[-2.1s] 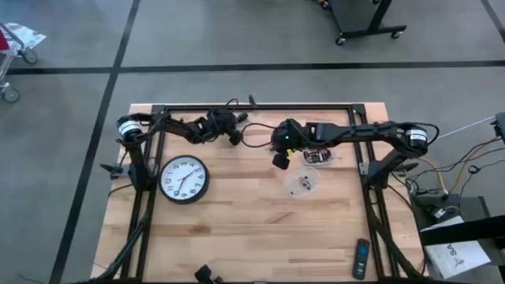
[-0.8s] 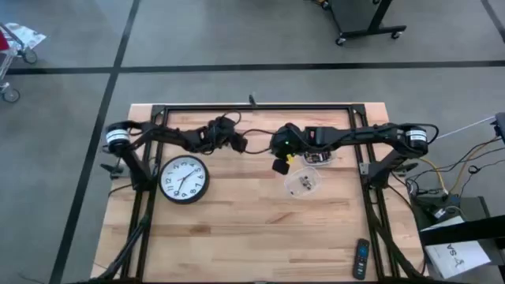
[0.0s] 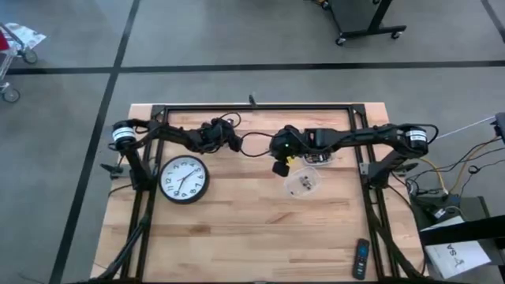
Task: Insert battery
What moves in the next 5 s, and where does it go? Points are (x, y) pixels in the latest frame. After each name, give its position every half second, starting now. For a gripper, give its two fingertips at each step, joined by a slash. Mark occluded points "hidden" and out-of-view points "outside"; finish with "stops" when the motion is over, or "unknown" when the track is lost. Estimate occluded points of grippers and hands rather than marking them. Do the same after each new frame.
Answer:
black flashlight: hidden hidden (238, 147) (244, 171) (243, 181) (241, 182) stops
white battery holder: hidden hidden hidden (267, 168) (258, 178) (255, 182) (253, 182) (253, 183) (253, 182) (253, 180) (253, 178)
left gripper: (232, 130)/(227, 125) (234, 132)/(229, 126) (239, 149)/(235, 143) (242, 175)/(240, 169) (240, 186)/(241, 178) stops
right gripper: (270, 155)/(271, 149) (270, 155)/(271, 149) (271, 153)/(271, 146) (267, 169)/(268, 163) (259, 181)/(260, 175) (257, 185)/(258, 178) (255, 186)/(256, 179) (254, 187)/(255, 180) (255, 186)/(255, 179) (255, 184)/(256, 177) (257, 180)/(258, 173)

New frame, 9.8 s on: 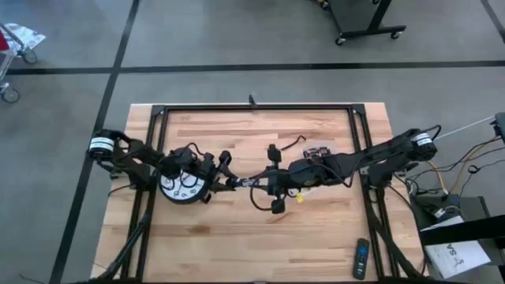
black flashlight: (235, 182) (235, 181) (235, 181) (234, 181) (234, 176) (232, 176) (243, 174) (247, 169) (249, 162) stops
white battery holder: (245, 182) (245, 181) (245, 180) (251, 179) (241, 174) (236, 175) hidden hidden (244, 160) (243, 161) (241, 163)
left gripper: (235, 189)/(238, 179) (236, 188)/(238, 178) (236, 187)/(237, 178) (235, 187)/(235, 178) (233, 181)/(233, 173) (235, 180)/(234, 169) (241, 175)/(236, 163) (244, 171)/(239, 157) (246, 167)/(242, 152) (245, 166)/(243, 153) (243, 168)/(243, 157)
right gripper: (250, 187)/(251, 177) (250, 185)/(251, 177) (251, 184)/(253, 176) (255, 183)/(256, 176) (254, 191)/(256, 183) (251, 183)/(254, 177) (246, 173)/(250, 167) (243, 168)/(247, 162) (240, 165)/(244, 158) (239, 164)/(244, 157) (239, 168)/(244, 160)

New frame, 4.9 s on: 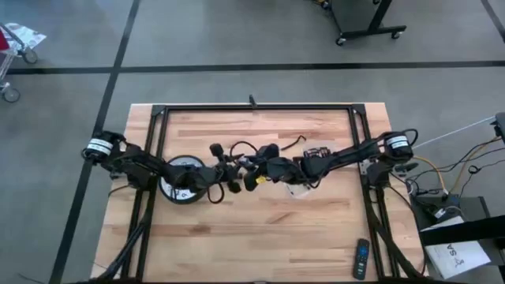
black flashlight: (248, 161) (247, 173) (247, 177) (246, 180) (245, 182) (245, 183) (244, 182) (247, 183) hidden hidden hidden
white battery holder: (241, 161) (239, 173) (239, 178) (239, 181) (239, 183) (238, 184) (235, 182) (236, 183) hidden hidden hidden
left gripper: (243, 166)/(243, 155) (242, 176)/(244, 168) (243, 181)/(244, 173) (243, 185)/(244, 174) (244, 188)/(244, 176) (243, 188)/(243, 176) (238, 187)/(240, 175) (237, 187)/(238, 175) (247, 188)/(245, 177) (262, 192)/(261, 183) (253, 188)/(253, 181)
right gripper: (238, 164)/(244, 157) (244, 185)/(244, 172) (244, 189)/(243, 176) (242, 189)/(242, 176) (241, 189)/(241, 177) (241, 187)/(241, 178) (241, 186)/(242, 178) (244, 187)/(245, 179) (257, 188)/(257, 180) (263, 190)/(263, 182) (263, 190)/(263, 182)

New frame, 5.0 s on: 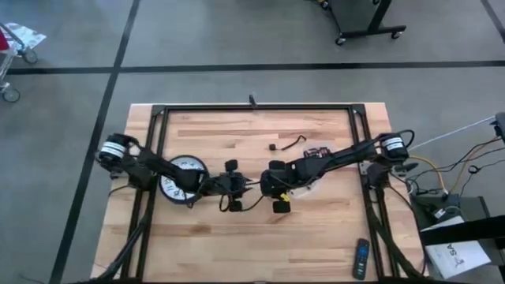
left gripper: (253, 188)/(253, 181) (246, 185)/(245, 176) (262, 191)/(261, 184) (266, 196)/(267, 188) (268, 198)/(270, 189) (270, 195)/(271, 187) (270, 194)/(270, 187) (269, 194)/(270, 186) (269, 193)/(269, 186) stops

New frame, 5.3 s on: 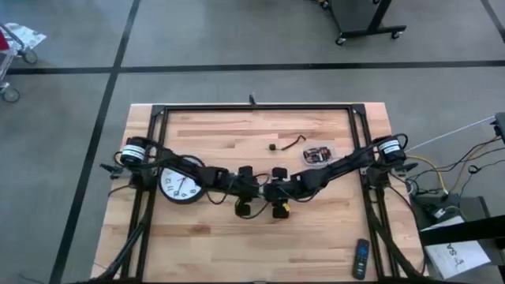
black flashlight: hidden (244, 176) (233, 176) (235, 172) (236, 190) (236, 200) (240, 207) (241, 205) (241, 204) stops
white battery holder: hidden (229, 181) (218, 181) (215, 181) (217, 185) (224, 192) (230, 205) (232, 205) (229, 204) (223, 203) (217, 201)
left gripper: (264, 194)/(264, 187) (241, 188)/(243, 179) (221, 185)/(223, 177) (217, 187)/(218, 178) (219, 189)/(220, 181) (228, 194)/(226, 187) (233, 211)/(234, 203) (234, 211)/(235, 203) (231, 210)/(231, 202) (225, 207)/(225, 200) (218, 204)/(218, 197)
right gripper: (261, 195)/(262, 187) (251, 185)/(251, 177) (234, 180)/(234, 172) (230, 174)/(233, 167) (235, 179)/(238, 171) (238, 204)/(238, 196) (236, 211)/(237, 204) (237, 210)/(241, 203) (238, 208)/(243, 202) stops

